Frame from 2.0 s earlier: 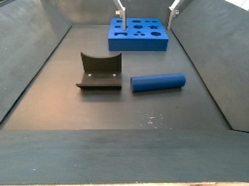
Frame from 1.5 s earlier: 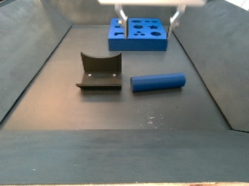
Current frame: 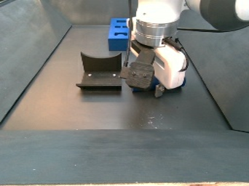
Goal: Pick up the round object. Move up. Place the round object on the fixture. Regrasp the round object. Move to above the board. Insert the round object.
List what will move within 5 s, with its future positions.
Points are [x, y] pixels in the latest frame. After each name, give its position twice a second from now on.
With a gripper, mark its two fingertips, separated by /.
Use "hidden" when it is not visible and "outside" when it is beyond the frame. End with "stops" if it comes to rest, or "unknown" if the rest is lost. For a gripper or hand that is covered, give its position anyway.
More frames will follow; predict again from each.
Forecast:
blue cylinder: [158, 82] [157, 82] [156, 81] [155, 79] [157, 68] [160, 51] [158, 38] [154, 28] [138, 29] [119, 31] [106, 18]
gripper: [143, 77]/[157, 94] [150, 81]/[156, 89] [150, 81]/[156, 88] [148, 80]/[153, 88] [150, 69]/[156, 76] [152, 53]/[158, 60] [156, 32]/[163, 38] [148, 29]/[157, 35] [128, 34]/[140, 38] [111, 35]/[125, 38] [99, 22]/[113, 24]

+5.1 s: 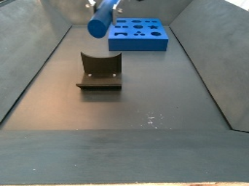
blue cylinder: [103, 15] [99, 13] [99, 12] [101, 36] [101, 57] stops
gripper: [95, 20]/[110, 22] [92, 17]/[107, 19] [92, 18]/[107, 18] [94, 42]/[108, 41] [94, 62]/[107, 62] [89, 63]/[111, 63] [83, 51]/[112, 51] [79, 29]/[111, 29] outside outside outside

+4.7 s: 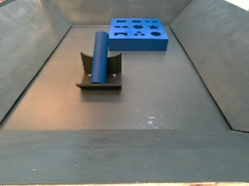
blue cylinder: [100, 57] [100, 57] [100, 57] [100, 57] [100, 57] [100, 57] [100, 57] [101, 57] [102, 55] [106, 39] [111, 23]
gripper: outside outside outside outside outside outside [86, 24]/[116, 21] [87, 43]/[115, 40] [96, 43]/[108, 41] [99, 23]/[113, 21] [103, 0]/outside

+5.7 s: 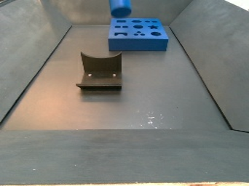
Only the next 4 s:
blue cylinder: [118, 1] hidden hidden hidden [134, 1] [133, 4] [136, 12] [139, 11] [138, 14]
gripper: outside outside outside outside outside outside outside outside [134, 7]/[142, 8]

